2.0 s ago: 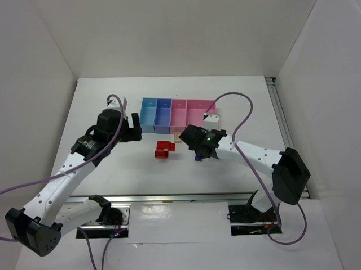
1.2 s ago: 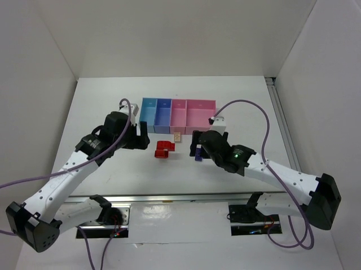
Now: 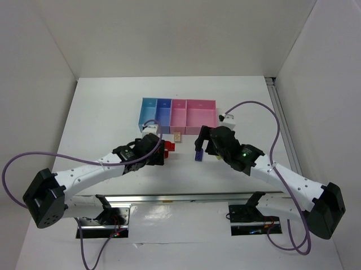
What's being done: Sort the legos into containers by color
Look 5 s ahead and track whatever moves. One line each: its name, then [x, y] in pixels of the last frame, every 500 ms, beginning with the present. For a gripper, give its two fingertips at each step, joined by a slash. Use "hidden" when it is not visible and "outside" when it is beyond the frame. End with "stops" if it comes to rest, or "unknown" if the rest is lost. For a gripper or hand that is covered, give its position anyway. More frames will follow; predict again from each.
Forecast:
small red lego brick: [172, 147] [172, 147] [172, 147] [170, 145] [169, 140] [169, 140] [169, 140] [170, 141] [171, 143] [182, 134] [200, 113]
red curved lego brick: [164, 145] [164, 145] [164, 145] [163, 143] [162, 137] [161, 138] [161, 138] [161, 138] [160, 138] [161, 138] [168, 138]
robot's left gripper: [148, 156]/[163, 157] [152, 154]/[165, 155] [153, 150]/[165, 151] [155, 151]/[162, 151] [154, 144]/[161, 144] [154, 145]/[160, 145] [154, 145]/[161, 145] [155, 145]/[161, 145] [154, 145]/[161, 146] [150, 143]/[157, 143] [162, 150]/[169, 152]
robot's right gripper: [196, 142]/[214, 145] [194, 141]/[212, 144] [194, 142]/[212, 145] [192, 144]/[209, 147] [170, 145]/[182, 147] [165, 143]/[171, 144] [166, 143]/[169, 145] [166, 141]/[169, 143] [169, 140]/[170, 142] [185, 136]/[188, 137] [201, 113]/[206, 114]

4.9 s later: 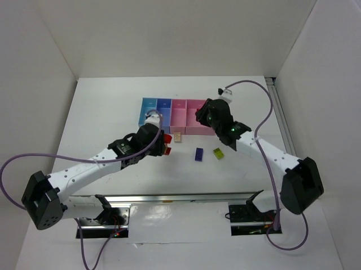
small red lego brick: [199, 111] [204, 118] [205, 120] [205, 120] [205, 120] [205, 120] [205, 120] [205, 120] hidden hidden [205, 120]
red curved lego brick: [166, 138] [173, 139] [173, 138] [172, 138] [171, 139] [170, 139] [170, 139] [174, 128] [185, 112] hidden [195, 118]
red flower-print lego piece: [164, 145] [171, 145] [172, 144] [171, 144] [170, 145] [170, 146] [170, 146] [171, 144] [170, 146] [168, 142] [163, 134]
long red lego brick: [165, 150] [173, 150] [174, 149] [172, 149] [171, 150] [171, 151] [171, 151] [172, 151] [171, 153] [168, 149] [163, 140]
small lime green lego brick: hidden [177, 154] [175, 153] [174, 153] [173, 155] [173, 155] [173, 155] [174, 155] [172, 158] [169, 153] [166, 144]
red rounded lego brick: hidden [178, 157] [176, 156] [175, 156] [174, 157] [174, 158] [174, 158] [175, 158] [173, 160] [170, 156] [167, 148]
robot's left gripper: [157, 145]/[164, 147] [166, 149]/[171, 150] [166, 146]/[171, 147] [166, 146]/[171, 147] [165, 148]/[170, 149] [164, 149]/[169, 150] [164, 148]/[169, 150] [166, 145]/[171, 147] [165, 149]/[170, 151] [162, 147]/[167, 148] [157, 137]/[162, 138]
robot's right gripper: [197, 113]/[202, 114] [196, 112]/[211, 116] [194, 129]/[207, 130] [173, 144]/[186, 138] [171, 139]/[183, 133] [168, 141]/[179, 135] [169, 144]/[174, 140] [173, 134]/[179, 132] [181, 117]/[188, 117] [197, 111]/[204, 112] [197, 110]/[208, 112]

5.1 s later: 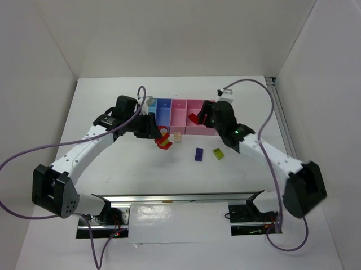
red flower-print lego piece: [161, 132] [163, 123] [163, 118] [162, 117] [161, 115] [160, 115] [160, 117] [160, 118] [160, 118] [160, 117] [160, 135]
long red lego brick: [162, 138] [165, 129] [166, 124] [165, 123] [164, 121] [163, 121] [163, 123] [162, 124] [163, 124] [163, 123] [163, 140]
small lime green lego brick: [165, 142] [167, 134] [168, 129] [168, 127] [167, 126] [166, 126] [165, 128] [165, 130] [168, 131] [177, 134] [183, 137]
red rounded lego brick: [166, 146] [170, 137] [171, 133] [170, 131] [169, 130] [168, 130] [168, 131] hidden hidden [183, 138] [186, 141]
robot's left gripper: [156, 136]/[161, 136] [158, 125]/[162, 125] [159, 122]/[162, 121] [158, 123]/[161, 122] [157, 122]/[160, 121] [156, 122]/[160, 121] [156, 123]/[159, 122] [156, 124]/[159, 123] [156, 125]/[160, 124] [156, 123]/[160, 121] [155, 131]/[160, 130]
robot's right gripper: [198, 114]/[211, 116] [180, 138]/[192, 134] [163, 147]/[178, 138] [166, 137]/[179, 130] [168, 134]/[171, 133] [166, 135]/[171, 132] [160, 137]/[175, 128] [164, 134]/[171, 130] [165, 135]/[172, 132] [178, 137]/[185, 134] [183, 140]/[190, 138]

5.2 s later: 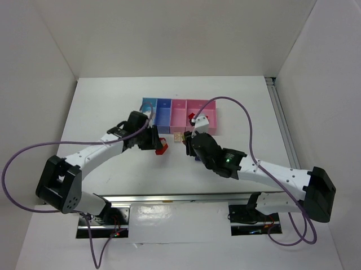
long red lego brick: [162, 149] [156, 155] [156, 155] [156, 155] hidden [156, 155] stops
small lime green lego brick: [185, 138] [188, 138] [188, 141] [185, 145] [188, 148] [182, 156] [181, 155] [181, 155] [167, 134] [162, 125] [161, 119]
red rounded lego brick: [187, 142] [190, 143] [189, 146] [187, 150] [190, 153] [184, 161] [183, 160] [183, 159] [190, 145] [197, 124] [197, 114]
robot's left gripper: [156, 147]/[161, 147] [151, 152]/[158, 151] [150, 144]/[166, 143] [163, 133]/[174, 139] [174, 144]/[175, 155] [181, 147]/[182, 156] [183, 153]/[183, 158] [182, 152]/[182, 156] [165, 131]/[168, 133] [157, 126]/[163, 126] [157, 117]/[163, 116]
robot's right gripper: [185, 140]/[193, 138] [189, 142]/[197, 139] [190, 143]/[197, 141] [185, 150]/[190, 146] [191, 153]/[192, 148] [185, 159]/[186, 154] [184, 158]/[185, 154] [184, 158]/[185, 153] [191, 139]/[196, 137] [197, 118]/[204, 118] [192, 107]/[209, 109]

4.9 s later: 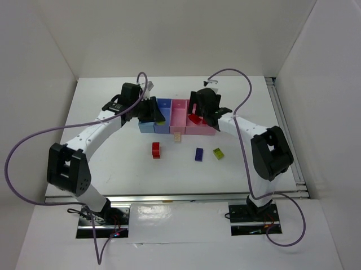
red flower-print lego piece: [156, 147] [156, 147] [156, 147] [156, 147] [156, 147] [156, 147] [156, 147] [156, 147] [156, 147] [155, 147] [161, 134]
long red lego brick: [156, 155] [156, 155] [156, 155] [156, 155] [156, 155] [156, 155] [156, 155] [156, 155] [156, 155] [155, 154] [165, 138]
small lime green lego brick: [160, 121] [163, 113] [164, 109] [162, 111] [162, 111] [162, 111] [161, 111] [162, 109] stops
lime green lego brick: [218, 153] [218, 153] [218, 153] [218, 153] [218, 153] hidden hidden hidden [164, 114] stops
robot's left gripper: [158, 120]/[164, 119] [161, 111]/[167, 110] [159, 109]/[174, 107] [148, 117]/[165, 116] [148, 122]/[164, 122] [145, 117]/[161, 116] [130, 129]/[145, 127] [132, 140]/[147, 138] [147, 148]/[163, 147] [150, 150]/[159, 149] [160, 134]/[166, 134]
robot's right gripper: [192, 107]/[208, 109] [199, 104]/[216, 107] [208, 111]/[226, 115] [212, 146]/[229, 150] [214, 153]/[224, 154] [202, 141]/[208, 141] [165, 109]/[171, 108] [156, 108]/[170, 106] [182, 103]/[198, 103] [194, 109]/[210, 109] [201, 115]/[214, 116]

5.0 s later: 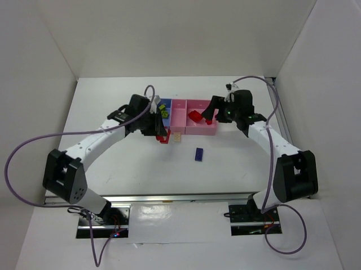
red flower-print lego piece: [161, 134] [172, 128] [174, 125] [172, 123] [171, 113] [184, 112] [201, 119] [201, 123] [198, 124] hidden hidden
long red lego brick: [165, 138] [177, 132] [180, 129] [184, 125] [199, 108] [202, 109] [205, 110] stops
robot's left gripper: [160, 134]/[166, 134] [172, 128]/[175, 128] [175, 125]/[176, 126] [172, 123]/[173, 123] [170, 115]/[174, 114] [183, 112]/[187, 112] [194, 111]/[206, 111] [171, 117]/[185, 118] [147, 110]/[164, 110] [145, 111]/[161, 111] [139, 126]/[155, 124]
robot's right gripper: [201, 115]/[214, 116] [181, 129]/[186, 122] [180, 129]/[180, 126] [184, 125]/[186, 124] [197, 105]/[202, 106] [203, 107]/[219, 111] [225, 112]/[241, 119] [200, 137]/[218, 139] [191, 156]/[208, 156] [191, 153]/[197, 153] [179, 117]/[185, 117]

